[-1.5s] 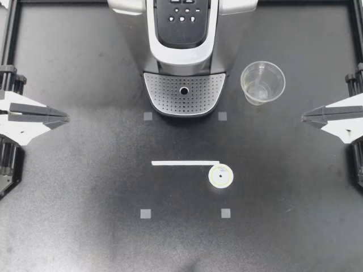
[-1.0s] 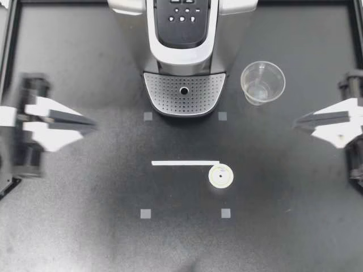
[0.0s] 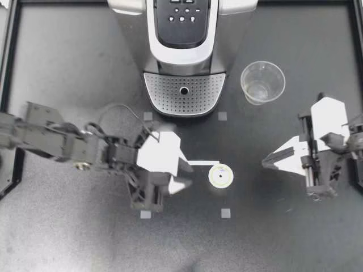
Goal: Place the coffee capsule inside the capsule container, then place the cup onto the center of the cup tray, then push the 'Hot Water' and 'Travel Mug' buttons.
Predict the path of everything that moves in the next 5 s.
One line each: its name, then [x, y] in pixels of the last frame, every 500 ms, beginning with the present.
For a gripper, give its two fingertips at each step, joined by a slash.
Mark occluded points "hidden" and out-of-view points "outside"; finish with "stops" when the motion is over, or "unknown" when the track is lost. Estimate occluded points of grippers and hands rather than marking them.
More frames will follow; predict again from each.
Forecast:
white coffee capsule: [221, 176] [221, 176] [221, 176] [221, 176] [220, 176] [220, 176] [216, 175] [206, 174] [196, 173] [190, 172] [190, 172]
robot's left gripper: [194, 169]/[192, 188] [207, 165]/[205, 203] [209, 163]/[207, 200] [216, 159]/[214, 196] [221, 160]/[220, 196] [226, 160]/[225, 197] [227, 165]/[226, 190] [213, 166]/[212, 193] [195, 160]/[192, 189] stops
robot's right gripper: [267, 162]/[267, 162] [257, 169]/[257, 168] [243, 174]/[243, 174] [238, 175]/[238, 175] [235, 176]/[235, 176] [234, 176]/[234, 176] [234, 176]/[234, 176] [226, 152]/[226, 152] [212, 87]/[212, 87] [203, 61]/[203, 61] [203, 30]/[203, 30]

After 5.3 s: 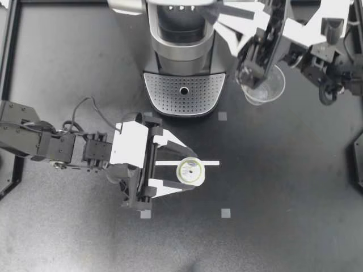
white coffee capsule: [191, 172] [191, 172] [194, 169] [187, 137] [179, 94] [177, 64] [179, 60] [182, 59] [182, 56] [181, 53] [181, 53]
coffee machine lid with silver handle: [181, 19] [181, 12] [181, 6] stops
robot's left gripper: [196, 159]/[193, 188] [196, 158]/[193, 188] [197, 158]/[194, 188] [197, 137]/[189, 171] [181, 65]/[174, 100] [182, 55]/[177, 87] [185, 49]/[179, 80] [190, 42]/[182, 87] [187, 37]/[181, 83] [165, 72]/[162, 121] [116, 120]/[112, 156]
robot's right gripper: [208, 4]/[208, 4] outside outside outside outside outside outside outside outside outside outside

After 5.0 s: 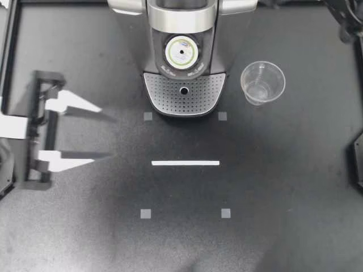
clear plastic cup: [262, 83] [262, 83] [262, 83] [262, 83] [262, 83] [262, 83] [262, 83] [262, 83] [262, 86] [263, 89] [243, 88]
coffee machine lid with silver handle: [181, 5] [181, 5] [181, 20] [181, 25] [181, 29] stops
robot's left gripper: [116, 120]/[112, 156] [101, 131]/[97, 154] [101, 129]/[98, 151] [101, 129]/[97, 151] [101, 129]/[98, 152] [103, 115]/[102, 135] [103, 116]/[101, 136] stops
robot's right gripper: outside outside outside [204, 8]/[204, 8] [221, 27]/[222, 27] [287, 65]/[287, 65] [301, 82]/[303, 83] [286, 84]/[299, 88] [279, 83]/[293, 87] [284, 86]/[288, 87] [268, 85]/[270, 85]

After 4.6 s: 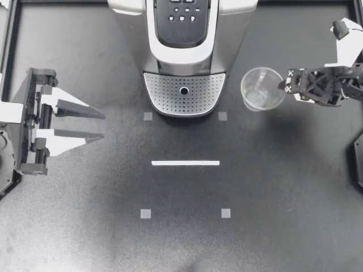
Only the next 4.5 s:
clear plastic cup: [263, 90] [238, 87] [214, 85] [190, 82] stops
robot's left gripper: [103, 118]/[101, 138] [103, 118]/[101, 138] [95, 117]/[92, 137] [94, 118]/[92, 138] [94, 120]/[92, 140] [94, 120]/[92, 140] [94, 120]/[92, 140] [92, 125]/[88, 145] [92, 113]/[88, 132] [100, 112]/[96, 132]
robot's right gripper: [285, 85]/[287, 86] [259, 86]/[260, 86] [226, 79]/[227, 79] [213, 75]/[214, 76] [212, 73]/[214, 74] [210, 74]/[215, 76] [204, 70]/[217, 74] [235, 76]/[246, 76] [227, 117]/[227, 98] [237, 126]/[235, 110]

